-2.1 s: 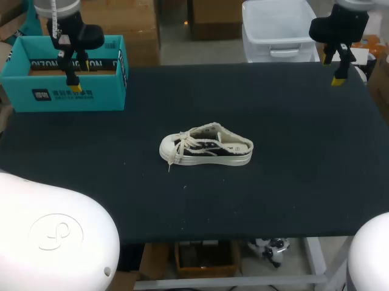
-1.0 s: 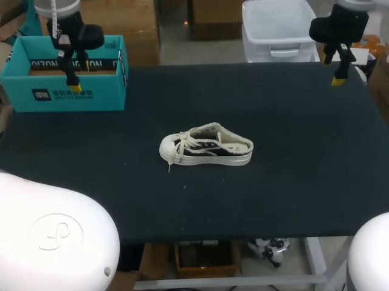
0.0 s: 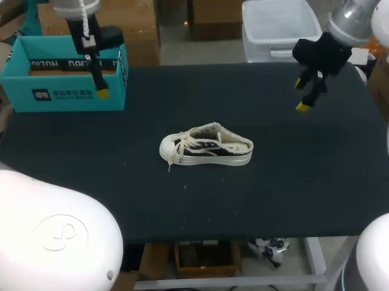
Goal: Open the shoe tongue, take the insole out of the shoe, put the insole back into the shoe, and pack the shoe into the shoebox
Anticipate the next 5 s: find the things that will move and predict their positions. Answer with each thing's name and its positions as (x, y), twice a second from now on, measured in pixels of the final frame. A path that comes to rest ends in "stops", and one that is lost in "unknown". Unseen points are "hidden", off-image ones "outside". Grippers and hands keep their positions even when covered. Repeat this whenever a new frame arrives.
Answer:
robot's left gripper: (102, 85) (107, 94) (108, 94) (119, 101) (137, 110) (145, 113) (145, 115) (147, 115) (148, 116) (147, 117) (156, 117)
robot's right gripper: (300, 96) (286, 106) (287, 108) (272, 125) (258, 140) (253, 148) (244, 151) (242, 152) (239, 152) stops

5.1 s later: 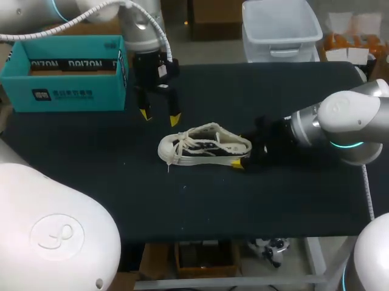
robot's left gripper: (161, 116) (191, 121) (206, 126) (214, 130) (215, 134) (214, 133) (203, 127) (178, 126) (167, 130) (178, 124) (195, 122)

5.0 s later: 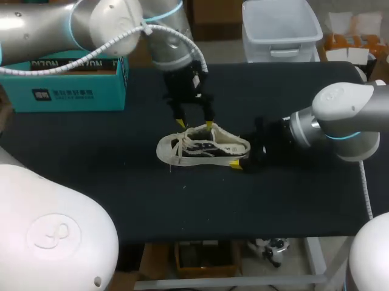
robot's left gripper: (195, 122) (208, 127) (209, 131) (207, 133) (200, 129) (183, 130) (168, 129) (172, 129) (181, 124) (186, 116) (191, 115)

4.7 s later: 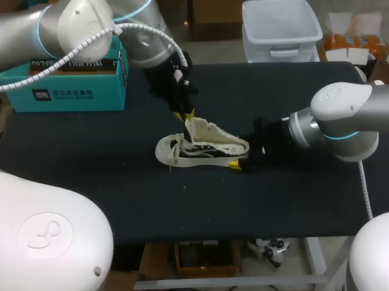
robot's left gripper: (186, 114) (196, 118) (194, 117) (203, 122) (206, 130) (208, 136) (204, 144) (203, 150) (205, 154) stops

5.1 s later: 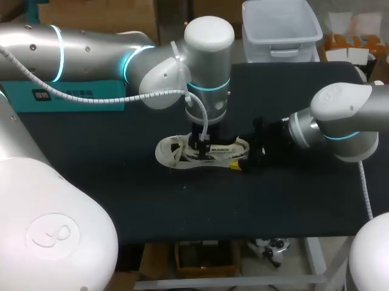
white and blue insole: (203, 151) (203, 150) (204, 149) (204, 148) (205, 147) (206, 145) (207, 144) (209, 141) (213, 138) (212, 131) (213, 125)
robot's left gripper: (205, 156) (205, 153) (204, 149) (205, 146) (207, 144) (211, 142) (212, 140) (218, 136) (213, 133) (212, 125) (221, 118)

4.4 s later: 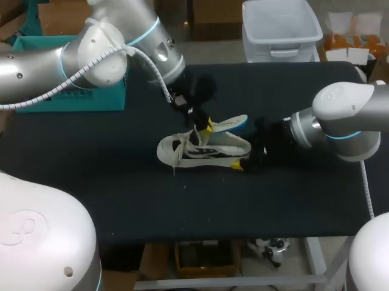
white and blue insole: (211, 132) (213, 127) (215, 121) (216, 115) (182, 117) (153, 121) (138, 128) (135, 132) (133, 134) (139, 124) (148, 109)
robot's left gripper: (209, 127) (220, 119) (218, 112) (211, 107) (180, 105) (143, 113) (130, 121) (127, 126) (127, 126) (134, 116) (143, 98)
robot's right gripper: (236, 154) (236, 154) (236, 154) (250, 151) (249, 128) (229, 121) (218, 126) (216, 132) (213, 131) (213, 126) (209, 129)

